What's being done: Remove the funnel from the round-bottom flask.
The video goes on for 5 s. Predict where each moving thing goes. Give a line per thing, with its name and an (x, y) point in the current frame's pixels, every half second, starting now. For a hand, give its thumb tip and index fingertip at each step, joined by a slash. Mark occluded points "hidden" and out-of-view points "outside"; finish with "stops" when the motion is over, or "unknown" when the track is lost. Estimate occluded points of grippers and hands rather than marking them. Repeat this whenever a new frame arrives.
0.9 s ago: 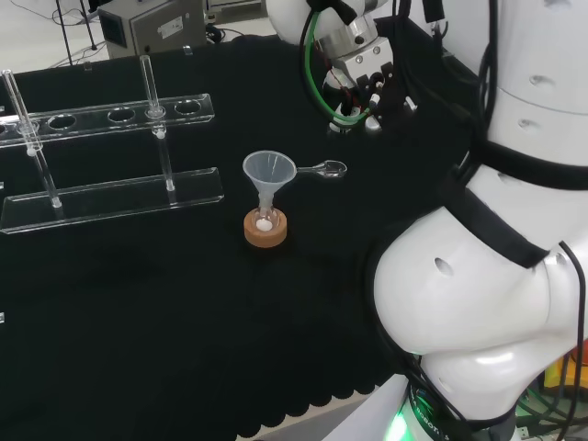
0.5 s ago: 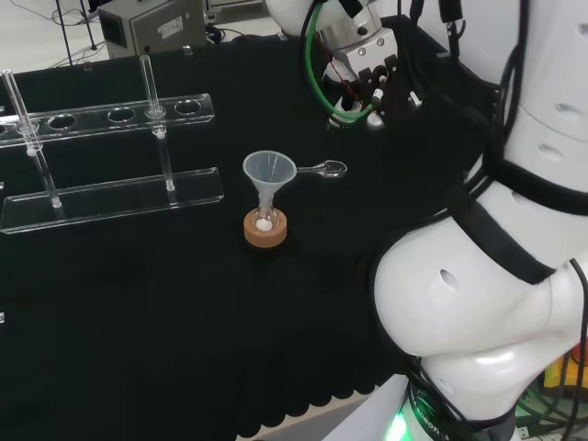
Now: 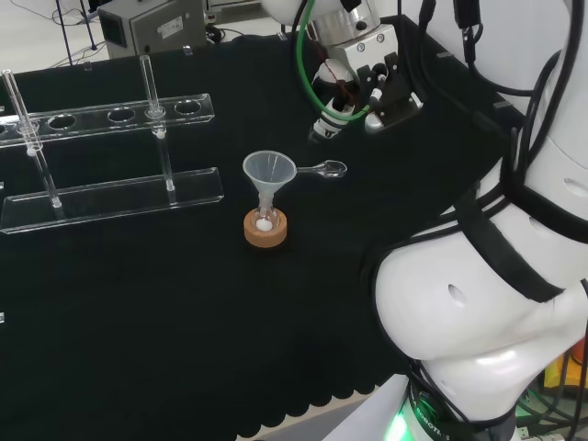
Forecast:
five-fingered robot hand: (313, 139)/(344, 118) (283, 159)/(317, 127) (276, 167)/(303, 134) (269, 176)/(289, 142) (263, 182)/(278, 148) (263, 181)/(278, 146) (263, 179)/(278, 145) (263, 178)/(278, 145) (264, 182)/(276, 150) (264, 186)/(274, 156) (266, 189)/(274, 162)

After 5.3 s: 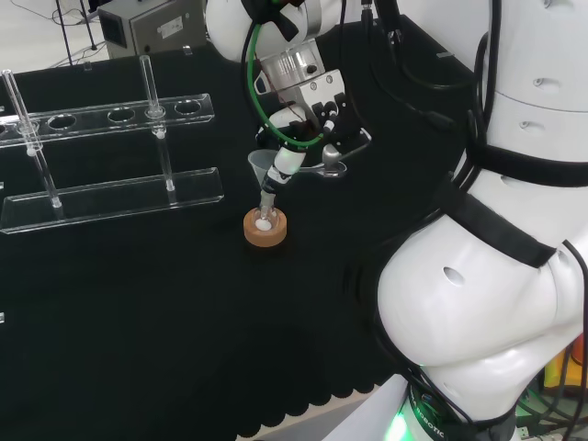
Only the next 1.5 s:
translucent plastic funnel: (271, 175) (269, 176) (265, 174) (259, 157)
five-fingered robot hand: (267, 189)/(276, 164) (265, 191)/(270, 172) (261, 191)/(266, 173) (257, 174)/(262, 156)

